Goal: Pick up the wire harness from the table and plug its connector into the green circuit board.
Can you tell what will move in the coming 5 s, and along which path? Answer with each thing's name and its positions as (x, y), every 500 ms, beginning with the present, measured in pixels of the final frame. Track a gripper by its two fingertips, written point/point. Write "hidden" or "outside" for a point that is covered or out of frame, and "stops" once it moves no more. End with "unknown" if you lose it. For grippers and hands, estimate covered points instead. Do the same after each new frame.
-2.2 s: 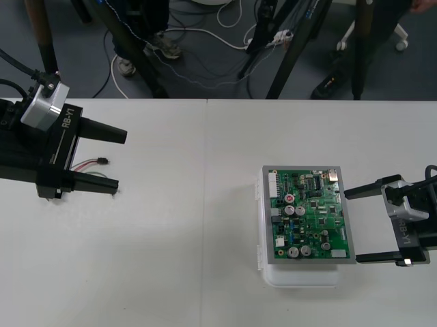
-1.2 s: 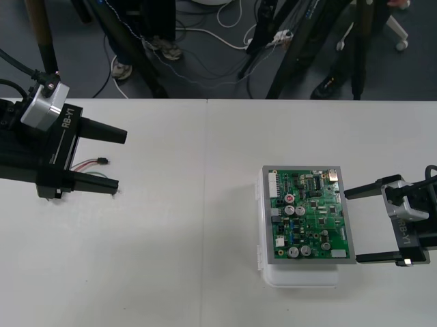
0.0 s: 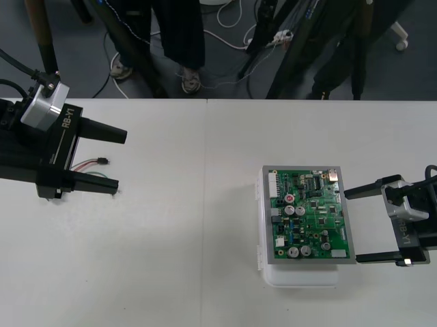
robot's left gripper: (114, 188)/(123, 145) (114, 188)/(123, 145) (115, 188)/(123, 146) (112, 181)/(117, 138) (98, 172)/(98, 134) (81, 173)/(78, 140) (67, 189)/(59, 164) (42, 194)/(31, 170) (34, 201)/(17, 178) (43, 194)/(24, 173) (58, 197)/(41, 177)
robot's right gripper: (355, 251)/(345, 196) (355, 251)/(345, 196) (354, 258)/(344, 203) (361, 255)/(348, 196) (400, 239)/(387, 174) outside/(419, 156) outside outside outside outside outside

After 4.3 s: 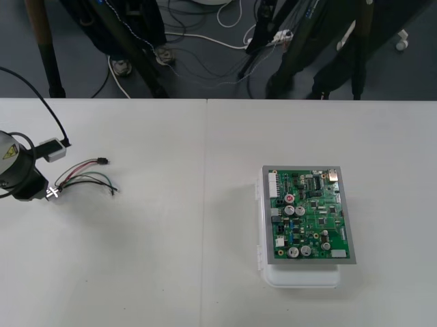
wire harness: (82, 179) (82, 179) (82, 179) (82, 179) (82, 179) (82, 179) (83, 178) (86, 176) (99, 168) (112, 159) (131, 140)
robot's left gripper: (35, 195)/(17, 174) (52, 195)/(34, 174) (58, 199)/(41, 179) (56, 203)/(39, 182) (56, 208)/(39, 188) (56, 208)/(39, 188) (51, 202)/(43, 193) (52, 201)/(44, 191) (61, 194)/(54, 184) (82, 185)/(77, 175) (91, 165)/(86, 154)

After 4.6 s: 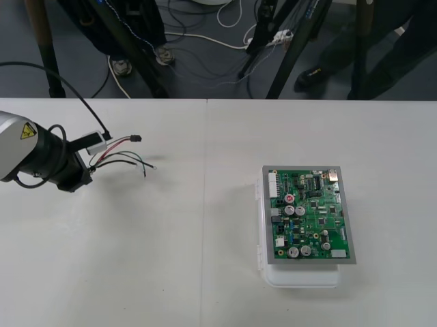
wire harness: (115, 157) (135, 136) (156, 114) (193, 104) (240, 102) (278, 118) (315, 134) (324, 138) stops
robot's left gripper: (84, 182)/(78, 172) (93, 155)/(88, 143) (111, 124)/(106, 108) (159, 121)/(154, 102) (200, 118)/(194, 99) (232, 122)/(226, 103) (260, 136)/(256, 116) stops
robot's right gripper: outside outside outside outside outside outside outside outside outside/(423, 133) (426, 149)/(415, 105) (411, 125)/(411, 93)

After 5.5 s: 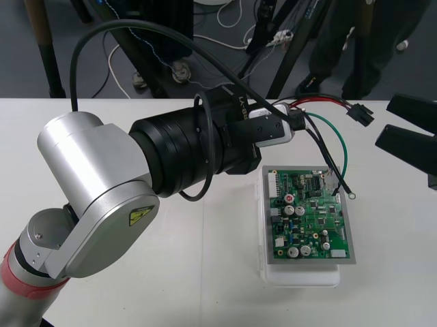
wire harness: (323, 137) (323, 137) (323, 137) (323, 137) (323, 137) (323, 137) (323, 137) (321, 137) (321, 138) (322, 145) (322, 148)
robot's left gripper: (262, 135)/(258, 116) (262, 135)/(258, 116) (262, 135)/(258, 116) (262, 135)/(258, 116) (262, 135)/(258, 116) (262, 135)/(258, 116) (262, 135)/(258, 116) (262, 135)/(258, 116) (262, 135)/(258, 115) (267, 152)/(255, 98) (271, 162)/(259, 105)
robot's right gripper: (381, 130)/(390, 101) (368, 142)/(381, 110) (360, 141)/(377, 113) (362, 136)/(378, 111) (351, 141)/(369, 115) (344, 137)/(361, 112) (346, 135)/(360, 113) (353, 124)/(354, 122) stops

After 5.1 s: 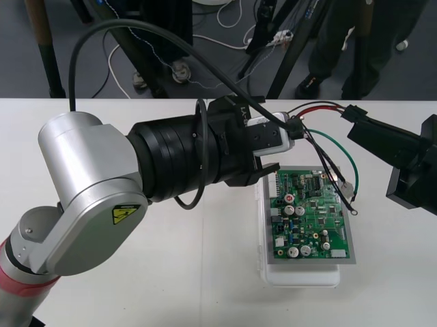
wire harness: (322, 149) (316, 163) (309, 160) (283, 161) (261, 164) (253, 175) (253, 196) (253, 190) (253, 187) (254, 184) (254, 183)
robot's left gripper: (270, 167)/(259, 111) (254, 176)/(246, 117) (251, 186)/(242, 132) (262, 154)/(255, 106) (288, 126)/(287, 77) (266, 135)/(275, 87) (264, 159)/(274, 111) (251, 198)/(262, 138) (262, 200)/(263, 132) (263, 194)/(263, 126) (263, 178)/(263, 137)
robot's right gripper: (353, 124)/(354, 122) (352, 137)/(353, 134) (342, 134)/(343, 131) (328, 120)/(328, 116) (295, 142)/(296, 137) (285, 147)/(285, 143) (282, 170)/(281, 165) (283, 166)/(281, 161) (283, 163)/(282, 158) stops

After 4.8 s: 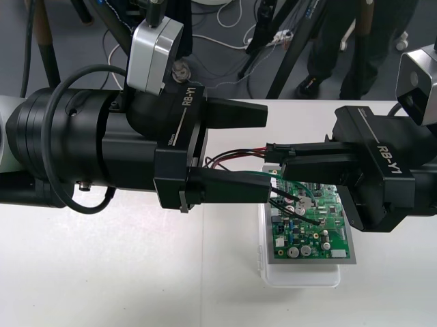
wire harness: (254, 183) (255, 182) (254, 178) (255, 181) (254, 179) (254, 178) (253, 178) (252, 175) (236, 181) (226, 192) (218, 202)
robot's left gripper: (263, 192)/(263, 128) (264, 160)/(263, 153) (263, 157)/(263, 153) (263, 157)/(263, 153) (263, 157)/(263, 153) (263, 156)/(263, 153) (263, 156)/(263, 153) (261, 155)/(261, 152) (246, 165)/(246, 162) (223, 181)/(223, 179) (202, 186)/(202, 184)
robot's right gripper: (283, 162)/(282, 157) (283, 160)/(282, 156) (284, 158)/(283, 153) (284, 158)/(283, 153) (284, 158)/(283, 153) (286, 171)/(280, 140) (290, 192)/(276, 124) (300, 203)/(292, 137) (354, 216)/(342, 156) (366, 202)/(361, 147) (380, 203)/(374, 146)

